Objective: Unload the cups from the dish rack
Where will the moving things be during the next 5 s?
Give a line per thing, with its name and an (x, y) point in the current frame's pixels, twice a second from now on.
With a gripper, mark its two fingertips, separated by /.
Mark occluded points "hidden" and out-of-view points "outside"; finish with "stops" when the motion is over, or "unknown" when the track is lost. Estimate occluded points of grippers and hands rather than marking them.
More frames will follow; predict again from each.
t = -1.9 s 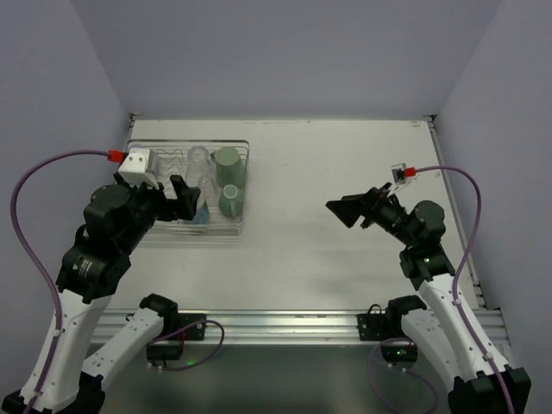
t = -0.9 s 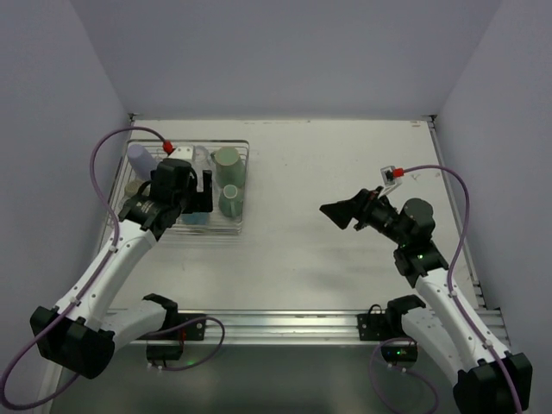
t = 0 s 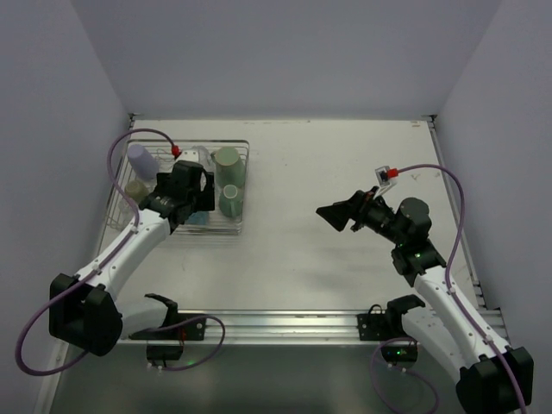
blue patterned mug: (196, 210) (196, 210) (196, 210) (194, 213) (193, 213) (205, 189) (227, 162) (242, 161) (254, 166) (267, 174) (308, 165)
robot's left gripper: (174, 201)/(205, 200) (176, 200)/(207, 199) (179, 199)/(206, 197) (174, 206)/(203, 204) (172, 203)/(201, 200) (181, 184)/(210, 180) (204, 159)/(226, 154) (220, 158)/(236, 155) (233, 166)/(243, 162) (235, 169)/(245, 165) (196, 157)/(222, 162)
robot's right gripper: (318, 209)/(332, 205) (316, 210)/(330, 205) (316, 212)/(329, 207) (308, 216)/(321, 210) (267, 200)/(280, 199) (248, 185)/(258, 185) (249, 186)/(258, 186) (253, 186)/(259, 181) (257, 183)/(258, 176) (259, 185)/(258, 184) (292, 177)/(293, 177)

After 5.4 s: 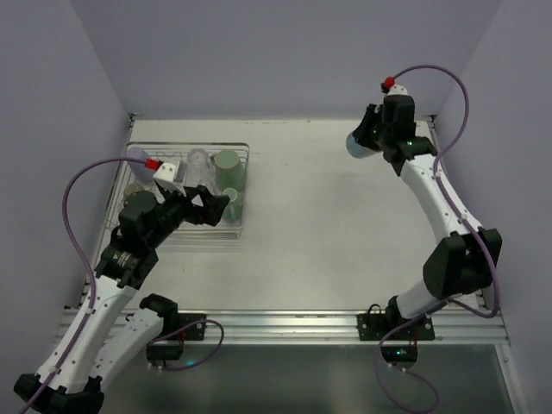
blue patterned mug: (365, 141) (385, 164) (387, 165) (387, 164) (387, 164) hidden (387, 164) stops
large green mug: (229, 170) (229, 170) (229, 170) (229, 170) (229, 170) (229, 170) (229, 170) (229, 170) (228, 169) (227, 164) (228, 149)
robot's left gripper: (200, 190)/(228, 197) (205, 199)/(234, 209) (207, 201)/(236, 209) (208, 199)/(238, 205) (214, 173)/(245, 172) (213, 166)/(242, 164) (212, 162)/(241, 158) (216, 159)/(240, 157) (212, 160)/(237, 158) (210, 151)/(236, 150) (208, 131)/(235, 129)
robot's right gripper: (356, 133)/(358, 134) (377, 161)/(380, 161) (374, 158)/(378, 158) (369, 139)/(398, 142) (325, 159)/(352, 159) (318, 164)/(342, 162) (311, 168)/(334, 164) (309, 169)/(331, 164) (308, 168)/(330, 163) (301, 170)/(323, 165) (289, 165)/(306, 164)

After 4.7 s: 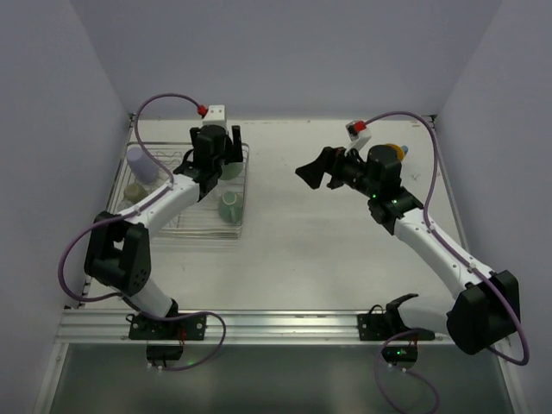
large green mug: (227, 160) (229, 140) (248, 151) (263, 160) (267, 165) (283, 165) (324, 149) (341, 154) stops
robot's left gripper: (210, 146)/(236, 144) (207, 123)/(235, 121) (222, 129)/(243, 127) (247, 146)/(261, 144) (246, 144)/(260, 143) (206, 145)/(232, 149) (200, 191)/(229, 198) (200, 194)/(228, 202) (201, 194)/(230, 203) (203, 196)/(232, 203) (215, 199)/(242, 198)
robot's right gripper: (297, 169)/(318, 165) (282, 163)/(297, 163) (271, 168)/(278, 166) (268, 171)/(269, 166) (271, 169)/(271, 168) (280, 168)/(281, 168) (319, 149)/(320, 149) (335, 161)/(336, 160) (335, 166)/(338, 162) (327, 148)/(351, 133) (309, 181)/(335, 174)

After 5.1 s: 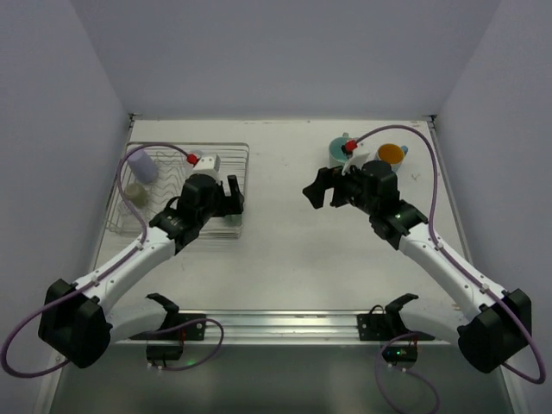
small green teacup: (230, 207) (230, 207) (231, 208) (233, 211) (233, 212) (232, 213) (231, 212) hidden (216, 187) (227, 181) (237, 183)
robot's left gripper: (216, 199)/(242, 197) (217, 194)/(241, 190) (217, 194)/(240, 189) (221, 196)/(237, 193) (218, 192)/(221, 191) (209, 199)/(236, 194) (213, 208)/(240, 205) (208, 207)/(232, 204) (200, 188)/(225, 182) (218, 174)/(237, 172) (233, 174)/(247, 174)
robot's right gripper: (305, 189)/(330, 182) (302, 192)/(325, 185) (300, 195)/(322, 188) (298, 196)/(320, 189) (287, 202)/(307, 194) (269, 205)/(289, 194) (267, 207)/(286, 196) (264, 210)/(284, 198) (256, 198)/(271, 193) (256, 200)/(262, 196) (249, 202)/(252, 193)

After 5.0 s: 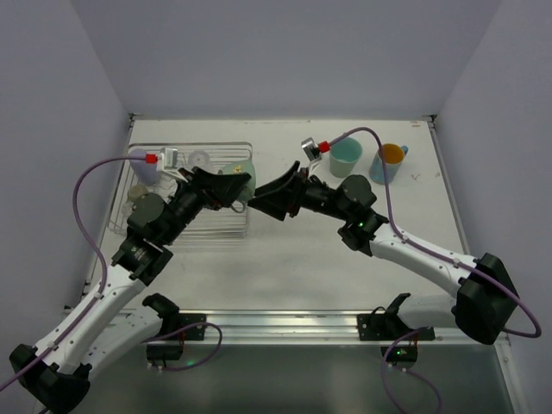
small green teacup: (238, 183) (243, 188) (247, 189) (267, 180) (291, 168) (300, 164) stops
robot's left gripper: (234, 175)/(248, 174) (242, 180)/(253, 179) (234, 174)/(250, 173) (192, 172)/(223, 172) (178, 193)/(212, 194) (180, 194)/(213, 195) (180, 194)/(212, 195) (179, 194)/(211, 195) (183, 194)/(215, 194) (190, 191)/(220, 186) (200, 188)/(224, 186)
robot's right gripper: (249, 202)/(252, 193) (242, 199)/(243, 196) (244, 198)/(244, 197) (259, 172)/(259, 171) (282, 168)/(282, 167) (294, 170)/(294, 170) (294, 175)/(296, 173) (289, 175)/(300, 164) (282, 150)/(310, 137) (285, 200)/(308, 188) (292, 197)/(314, 183)

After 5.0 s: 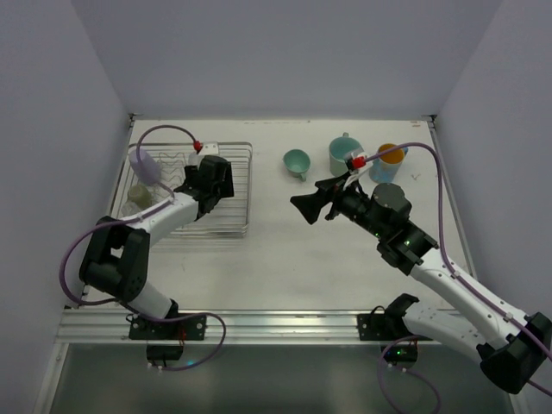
small clear glass: hidden hidden (227, 184) (236, 185) (251, 185) (258, 180) hidden (363, 186) (359, 189) hidden hidden
robot's left gripper: (200, 188)/(224, 186) (203, 182)/(218, 180) (209, 169)/(222, 167) (231, 181)/(239, 180) (237, 181)/(242, 182) (213, 171)/(235, 172) (188, 194)/(218, 197) (187, 200)/(217, 203) (188, 200)/(218, 204) (189, 186)/(220, 187) (188, 163)/(219, 159)
robot's right gripper: (292, 197)/(314, 183) (286, 202)/(306, 189) (260, 205)/(272, 197) (249, 197)/(256, 190) (250, 193)/(250, 192) (273, 176)/(273, 176) (352, 197)/(352, 197) (355, 188)/(356, 188) (350, 190)/(356, 189) (340, 166)/(368, 165) (302, 194)/(326, 188)

